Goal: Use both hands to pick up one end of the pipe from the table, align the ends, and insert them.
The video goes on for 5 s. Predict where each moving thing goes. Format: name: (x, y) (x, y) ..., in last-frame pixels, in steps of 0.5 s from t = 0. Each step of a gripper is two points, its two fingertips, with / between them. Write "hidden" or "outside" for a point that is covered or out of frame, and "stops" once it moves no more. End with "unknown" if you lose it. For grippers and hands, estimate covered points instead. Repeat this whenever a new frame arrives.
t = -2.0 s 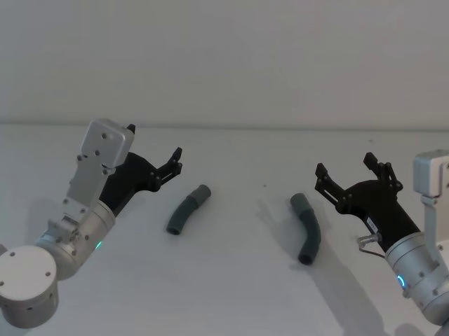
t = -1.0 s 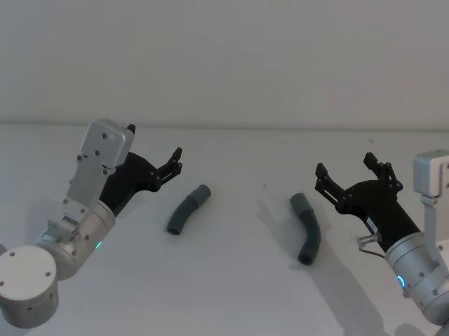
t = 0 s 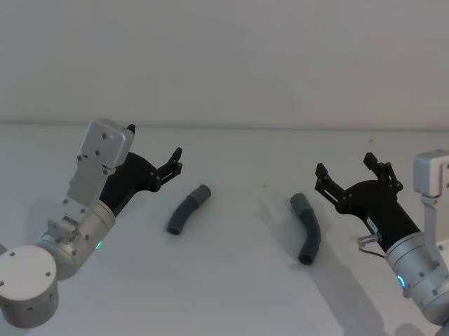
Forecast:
robot's left gripper: (147, 124)/(190, 149) (147, 124)/(190, 149) (147, 124)/(190, 149) (152, 131)/(193, 157) (161, 150)/(198, 179) (170, 172)/(202, 203) (173, 175)/(205, 205) (175, 179)/(207, 207) (176, 184)/(208, 210) (179, 187)/(210, 213) (182, 188)/(213, 213)

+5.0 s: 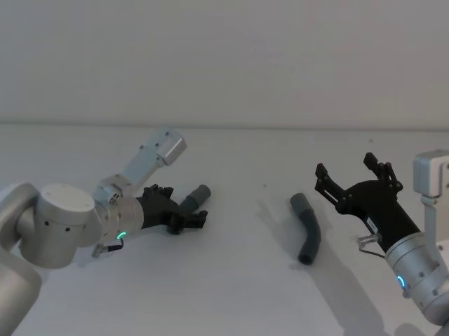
robot's left gripper: (182, 188)/(213, 213) (188, 189)/(213, 209) (192, 192)/(210, 206) (193, 193)/(208, 204) stops
robot's right gripper: (321, 172)/(367, 161) (321, 172)/(367, 161) (321, 172)/(367, 161) (321, 172)/(367, 161) (320, 172)/(366, 161) (307, 183)/(351, 171) (303, 202)/(346, 192) (303, 217)/(346, 207) (297, 227)/(340, 216) (294, 231)/(336, 222) (293, 234)/(334, 225)

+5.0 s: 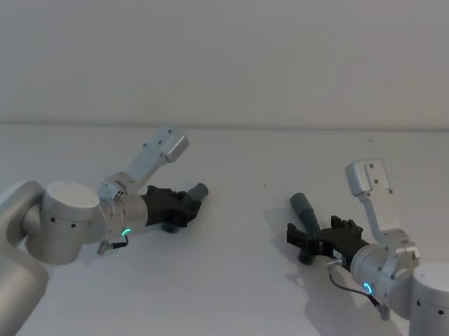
grey hose with white connector: (186, 205) (186, 205) (186, 205) (187, 204) (188, 203) (192, 198) (202, 181) (204, 178) (194, 193) (193, 205) (194, 217)
grey hose with socket end: (308, 228) (308, 228) (308, 228) (307, 228) (306, 229) (305, 225) (304, 202) (315, 192) (322, 206) (318, 229) (314, 247)
robot's left gripper: (195, 195)/(206, 203) (195, 195)/(206, 203) (195, 195)/(206, 203) (195, 195)/(206, 203) (195, 195)/(206, 203) (200, 189)/(211, 198) (213, 168)/(223, 178) (216, 166)/(225, 178) (205, 184)/(212, 197) (205, 196)/(210, 210) (208, 213)/(211, 228)
robot's right gripper: (293, 234)/(334, 225) (291, 236)/(332, 228) (295, 236)/(325, 230) (305, 234)/(316, 232) (308, 234)/(314, 233) (306, 231)/(312, 230) (305, 203)/(311, 201) (318, 195)/(323, 192) (326, 209)/(330, 205) (321, 232)/(324, 227) (319, 248)/(321, 241)

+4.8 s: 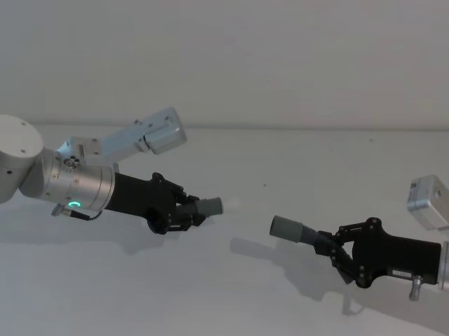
grey hose with white connector: (193, 212) (195, 225) (197, 238) (202, 241) (209, 242) (211, 244) (208, 246) (208, 247) (208, 248) (208, 249) (213, 248)
grey hose with socket end: (315, 243) (313, 252) (311, 261) (308, 266) (304, 269) (299, 267) (297, 263) stops
robot's left gripper: (207, 205)/(211, 220) (209, 226)/(210, 241) (208, 236)/(207, 251) (211, 236)/(211, 251) (219, 239)/(219, 253) (222, 240)/(221, 255) (219, 243)/(218, 258) (215, 249)/(214, 263) (213, 248)/(212, 262) (219, 247)/(218, 261) (222, 246)/(221, 260)
robot's right gripper: (319, 244)/(321, 238) (319, 252)/(321, 245) (316, 261)/(318, 255) (313, 270)/(314, 263) (309, 269)/(310, 263) (304, 267)/(305, 261) (302, 264)/(303, 258) (301, 263)/(303, 257) (302, 265)/(304, 259) (301, 265)/(303, 259) (302, 262)/(303, 256)

